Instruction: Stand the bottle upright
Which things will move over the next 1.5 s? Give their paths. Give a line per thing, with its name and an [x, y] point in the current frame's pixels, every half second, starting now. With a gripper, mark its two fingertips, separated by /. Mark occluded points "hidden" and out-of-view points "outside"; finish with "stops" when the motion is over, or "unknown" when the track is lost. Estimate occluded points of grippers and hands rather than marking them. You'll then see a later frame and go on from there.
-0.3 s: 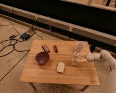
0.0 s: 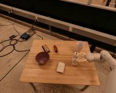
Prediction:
robot's right gripper: [76, 59]/[76, 60] [76, 57]/[76, 61] [76, 55]/[77, 65] [76, 54]/[77, 66]

